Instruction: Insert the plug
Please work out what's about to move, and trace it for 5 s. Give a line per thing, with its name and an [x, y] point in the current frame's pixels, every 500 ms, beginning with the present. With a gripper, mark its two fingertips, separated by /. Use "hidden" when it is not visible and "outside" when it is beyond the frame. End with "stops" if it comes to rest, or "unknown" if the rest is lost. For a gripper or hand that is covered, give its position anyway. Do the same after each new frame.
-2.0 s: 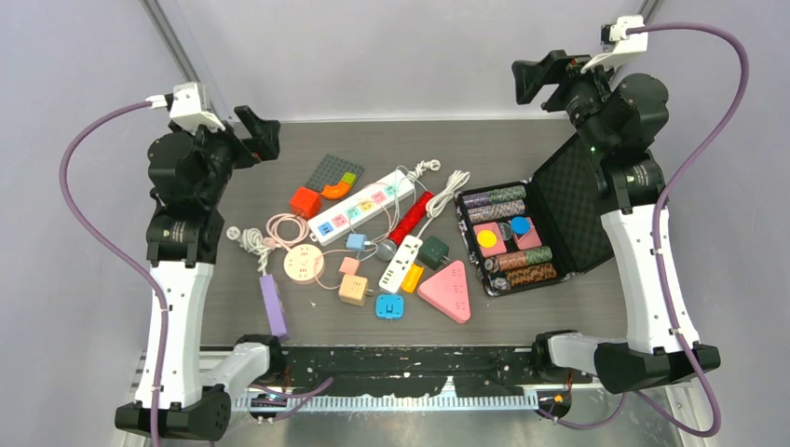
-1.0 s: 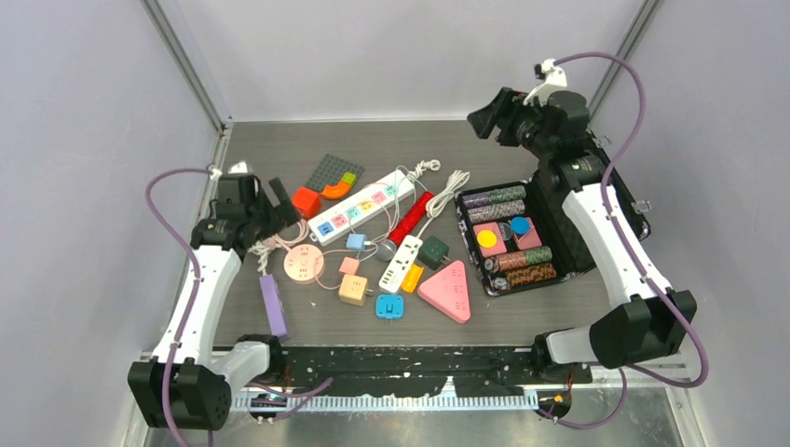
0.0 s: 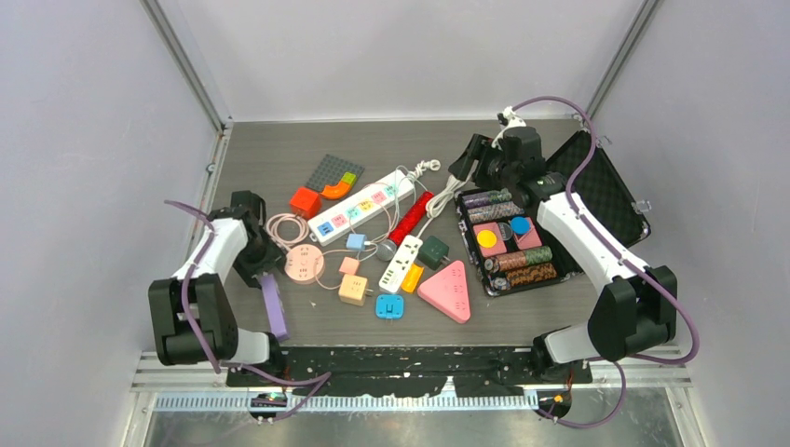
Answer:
beige cube plug adapter: [353, 290] [353, 290] [353, 290] [353, 290] [353, 290] [353, 290] [353, 290] [353, 290] [350, 287] [345, 271] [348, 230]
purple power strip: [273, 306] [271, 292] [272, 260] [270, 258] [267, 267] stops
round pink socket hub: [304, 263] [295, 258] [298, 248] stops
red cube adapter: [305, 202] [309, 200] [316, 194] stops
robot's left gripper: [262, 286]/[280, 272] [264, 276]/[270, 273] [263, 231]/[269, 228] [264, 236]/[269, 232] [240, 254]/[263, 238] [252, 233]/[277, 219] [272, 226]/[299, 216] [268, 212]/[296, 200] [271, 214]/[298, 202] [271, 214]/[298, 202] [268, 194]/[295, 181]
robot's right gripper: [450, 169]/[472, 175] [458, 172]/[480, 179] [460, 164]/[482, 172] [460, 166]/[482, 174] [459, 167]/[482, 174] [451, 171]/[473, 176] [374, 249]/[390, 225] [354, 292]/[361, 262] [356, 301]/[360, 279] [353, 297]/[358, 275] [352, 241]/[360, 218]

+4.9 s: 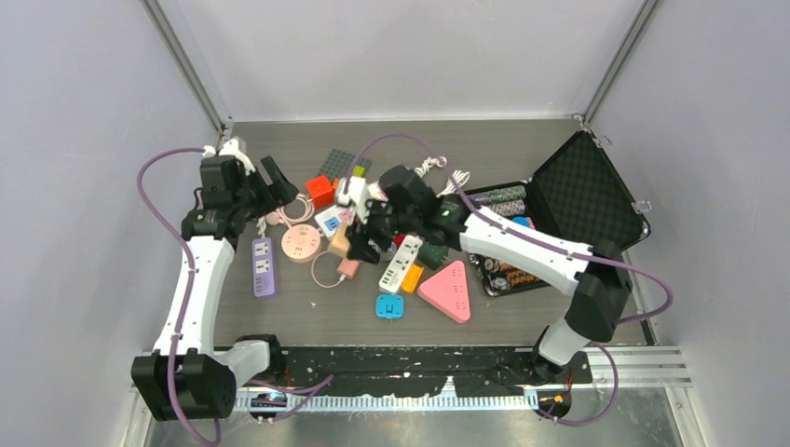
beige cube plug adapter: [344, 241] [370, 148] [382, 111] [382, 110] [378, 109] [379, 111] [385, 115] [394, 135] [393, 171] [387, 187] [384, 187]
robot's left gripper: [269, 203]/[296, 190] [303, 153]/[324, 144] [349, 122]/[365, 135] [363, 108]/[370, 127] [382, 113]/[380, 127] [380, 117]/[380, 126] [380, 120]/[379, 124] [389, 144]/[392, 152] [383, 174]/[385, 192] [379, 184]/[381, 204] [371, 173]/[380, 209]
robot's right gripper: [350, 255]/[357, 231] [368, 160]/[382, 143] [384, 127]/[390, 108] [388, 129]/[389, 110] [384, 128]/[382, 113] [387, 127]/[384, 114] [389, 127]/[386, 114] [389, 146]/[395, 125] [398, 182]/[400, 143] [379, 195]/[380, 173] [376, 194]/[378, 172]

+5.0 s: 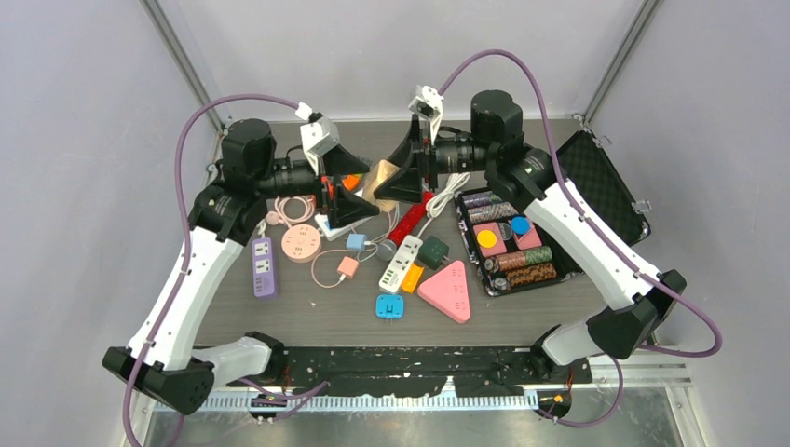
beige cube plug adapter: [384, 186] [388, 164] [377, 159] [381, 142] [392, 159] [397, 170] [398, 175] [398, 177] stops
robot's left gripper: [369, 171]/[380, 209] [333, 172]/[361, 192] [323, 203]/[348, 198] [325, 207]/[349, 201] [319, 205]/[344, 201] [318, 205]/[343, 201] [318, 206]/[342, 203] [318, 208]/[342, 205] [316, 212]/[340, 208] stops
robot's right gripper: [376, 192]/[379, 170] [376, 169]/[391, 153] [365, 158]/[383, 149] [368, 138]/[387, 132] [379, 158]/[397, 150] [386, 172]/[404, 164] [386, 177]/[404, 170] [387, 180]/[404, 171] [386, 182]/[404, 173] [388, 186]/[407, 179] [388, 187]/[409, 180]

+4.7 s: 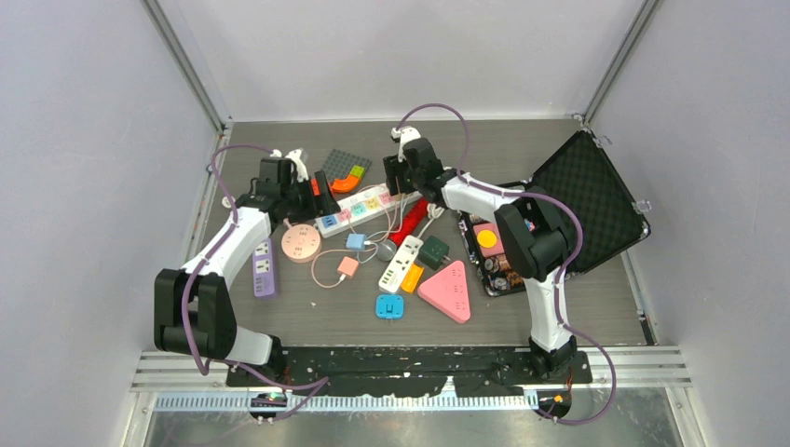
robot's left gripper: [315, 214]/[339, 208] [312, 216]/[339, 208] [311, 216]/[338, 207] [312, 217]/[339, 208] [313, 218]/[339, 209] [313, 220]/[339, 210] [314, 219]/[340, 209] [315, 221]/[337, 207] [314, 224]/[334, 209] [322, 224]/[334, 214] [329, 221]/[343, 210]
robot's right gripper: [388, 187]/[407, 180] [382, 186]/[411, 176] [387, 184]/[409, 177] [392, 192]/[411, 184] [392, 195]/[411, 188] [392, 196]/[411, 189] [390, 171]/[421, 166] [402, 182]/[427, 178] [410, 194]/[430, 191] [417, 195]/[426, 194] [414, 215]/[434, 210]

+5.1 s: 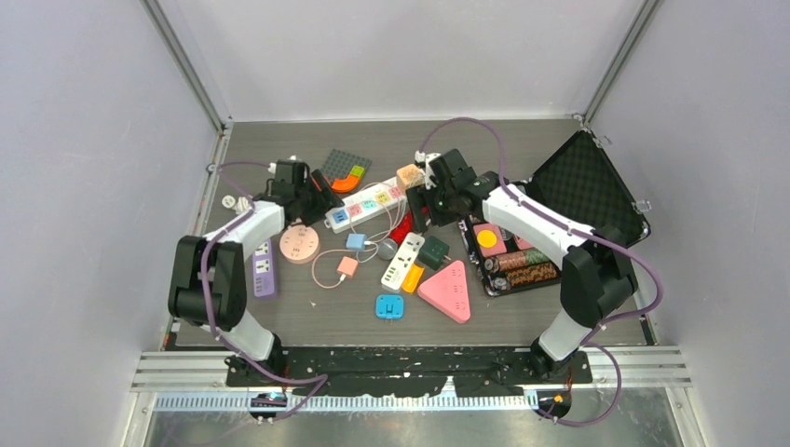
dark green cube plug adapter: [433, 252] [433, 252] [433, 252] [432, 252] [419, 207] [403, 164] [388, 131] [374, 101] stops
robot's left gripper: [325, 215]/[342, 203] [313, 200]/[334, 188] [309, 202]/[331, 190] [307, 197]/[330, 185] [308, 170]/[332, 162] [316, 143]/[340, 144] [328, 120]/[345, 122] [357, 113]/[369, 120] [361, 103]/[367, 104] stops
robot's right gripper: [415, 228]/[441, 218] [424, 251]/[443, 234] [421, 258]/[438, 239] [423, 256]/[436, 241] [414, 208]/[430, 193] [394, 166]/[410, 154] [386, 117]/[400, 114] [379, 96]/[386, 97] stops

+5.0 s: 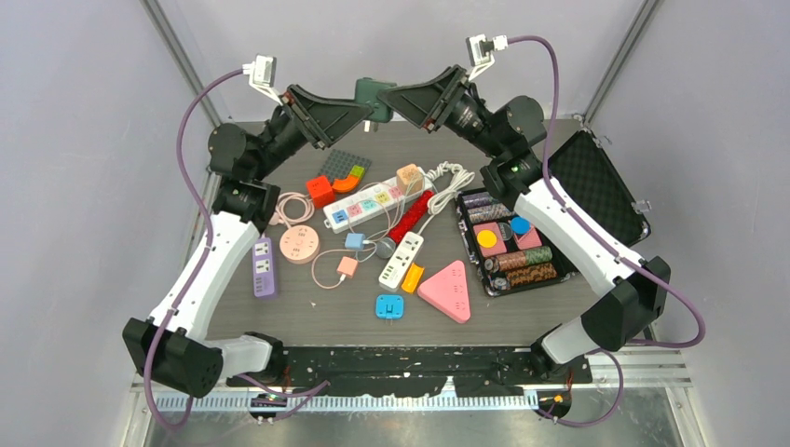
dark green cube plug adapter: [374, 100] [381, 122] [384, 136] [385, 148] [386, 151] [386, 143] [387, 153] [380, 171] [378, 181] stops
robot's left gripper: [368, 105]/[370, 106] [371, 122]/[377, 127] [374, 134]/[380, 142] [374, 141]/[380, 152] [374, 146]/[380, 158] [347, 133]/[369, 147] [314, 167]/[342, 165] [329, 197]/[348, 188] [329, 201]/[347, 192] stops
robot's right gripper: [378, 94]/[381, 93] [383, 112]/[397, 102] [384, 136]/[393, 120] [381, 144]/[389, 129] [382, 151]/[386, 138] [382, 141]/[393, 130] [381, 149]/[401, 142] [372, 173]/[392, 164] [371, 184]/[391, 175] stops

